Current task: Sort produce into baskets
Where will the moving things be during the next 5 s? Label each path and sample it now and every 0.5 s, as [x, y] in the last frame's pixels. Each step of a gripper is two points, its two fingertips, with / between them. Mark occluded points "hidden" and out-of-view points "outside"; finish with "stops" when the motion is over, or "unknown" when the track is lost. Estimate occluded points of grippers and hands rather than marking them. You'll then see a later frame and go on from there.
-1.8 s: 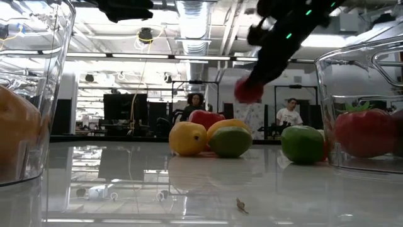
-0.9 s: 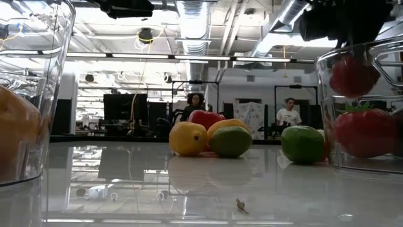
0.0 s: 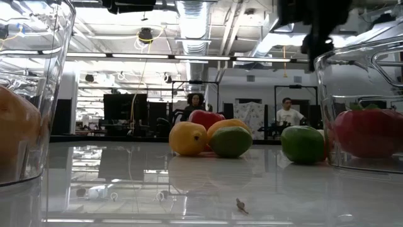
beige ginger piece: [320, 139] [320, 139] [320, 139] hidden hidden hidden [256, 97] [238, 71] [220, 45] [206, 27] [205, 27]
robot's left gripper: [153, 8]/[156, 3] [153, 12]/[155, 8] [152, 13]/[154, 8] [152, 13]/[155, 8] [152, 13]/[155, 8] [153, 12]/[155, 7] [176, 12]/[173, 8] [204, 40]/[209, 44] [209, 45]/[215, 45] stops
robot's right gripper: [315, 46]/[310, 74] [303, 110]/[300, 115] [319, 126]/[313, 128] [321, 139]/[315, 139] [326, 144]/[320, 144] [311, 137]/[307, 137] [239, 85]/[239, 90] [229, 51]/[228, 59] [216, 32]/[215, 41] [206, 29]/[205, 38] [205, 29]/[205, 40]

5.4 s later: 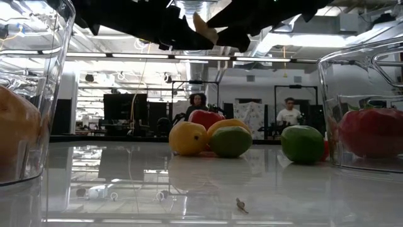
beige ginger piece: [205, 29] [168, 17] [102, 11] [19, 23] hidden hidden hidden hidden hidden hidden hidden
robot's left gripper: [209, 45]/[213, 45] [196, 41]/[197, 37] [109, 7]/outside outside [16, 34]/outside [138, 100]/[138, 84] [178, 122]/[174, 121] [184, 115]/[176, 120] [177, 55]/[177, 50] outside outside
robot's right gripper: [209, 29]/[209, 46] [233, 42]/[233, 55] [235, 69]/[236, 77] [238, 72]/[238, 80] [238, 72]/[238, 80] [236, 71]/[236, 78] [238, 73]/[237, 80] [239, 74]/[239, 80] [240, 86]/[232, 93] [231, 127]/[222, 126] [234, 139]/[226, 136]

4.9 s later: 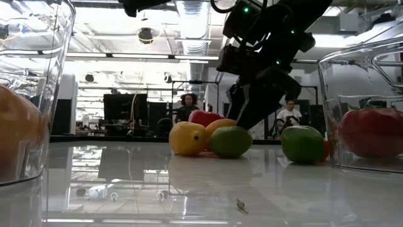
large orange-yellow lemon: [227, 135] [235, 126] [285, 71] [358, 64] hidden hidden hidden hidden hidden hidden hidden
robot's left gripper: outside outside [171, 4]/outside [170, 7]/outside [170, 7]/outside [169, 11]/[172, 2] [167, 14]/[169, 6] [153, 1]/outside [174, 27]/[174, 18] [189, 65]/[194, 55] [213, 100]/[224, 94]
robot's right gripper: [234, 138]/[225, 135] [237, 125]/[230, 123] [294, 56]/[280, 74] [363, 52]/[345, 77] [342, 44]/[328, 73] [237, 90]/[235, 95] [206, 107]/[209, 108] [203, 109]/[206, 110] [205, 108]/[208, 110] [218, 72]/[220, 77] [232, 69]/[234, 75]

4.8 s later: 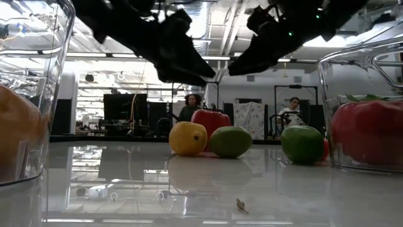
red bell pepper: [211, 129] [209, 128] [207, 128] [189, 97] [160, 46] [101, 37] [22, 57] [10, 66] stops
robot's left gripper: [206, 84]/[214, 77] [215, 108]/[228, 102] [215, 122]/[230, 115] [213, 124]/[223, 122] [193, 65]/[195, 47] [117, 15]/outside [27, 60]/[8, 2] [105, 65]/[100, 18] [157, 102]/[157, 91] [184, 44]/[187, 32] [195, 3]/outside
robot's right gripper: [227, 69]/[229, 75] [237, 74]/[238, 79] [236, 70]/[236, 76] [236, 72]/[237, 78] [247, 68]/[248, 73] [251, 67]/[252, 73] [251, 67]/[252, 73] [251, 67]/[252, 73] [250, 60]/[249, 68] [237, 86]/[233, 93] [231, 105]/[226, 111]

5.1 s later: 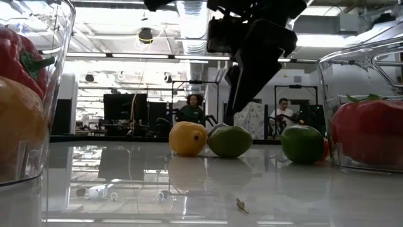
oval green fruit: [230, 142] [230, 142] [248, 125] [293, 84] [338, 44] hidden hidden hidden hidden hidden hidden
robot's left gripper: outside [172, 3]/outside [172, 6]/outside [172, 8]/outside [171, 11]/outside [167, 10]/outside [169, 3]/outside [170, 17]/[173, 5] [198, 72]/[206, 64] [220, 109]/[232, 106] [218, 133]/[230, 130]
robot's right gripper: [233, 110]/[227, 116] [237, 132]/[228, 137] [241, 156]/[233, 155] [262, 115]/[254, 118] [357, 47]/[341, 66] [401, 61]/[383, 81] [289, 67]/[284, 78] [238, 104]/[239, 104] [246, 86]/[249, 89] [255, 89]/[256, 91] [256, 89]/[257, 92]

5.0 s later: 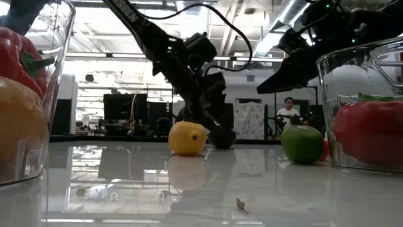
dark avocado: [222, 136] [218, 126] [211, 109] [160, 55] [73, 40] hidden hidden hidden hidden hidden hidden
robot's left gripper: [218, 133]/[230, 130] [218, 142]/[226, 143] [209, 118]/[214, 114] [163, 72]/[158, 51] [76, 57]/[63, 32] [8, 52]/outside [4, 51]/outside [115, 64]/[112, 62] [155, 60]/[157, 57] [170, 67]/[171, 64] [180, 40]/[183, 36]
robot's right gripper: [256, 89]/[257, 92] [255, 84]/[255, 88] [257, 90]/[257, 93] [257, 89]/[257, 92] [257, 89]/[257, 93] [257, 89]/[257, 93] [257, 89]/[257, 93] [257, 81]/[255, 88] [241, 89]/[238, 94] [218, 91]/[214, 94] [198, 112]/[194, 113]

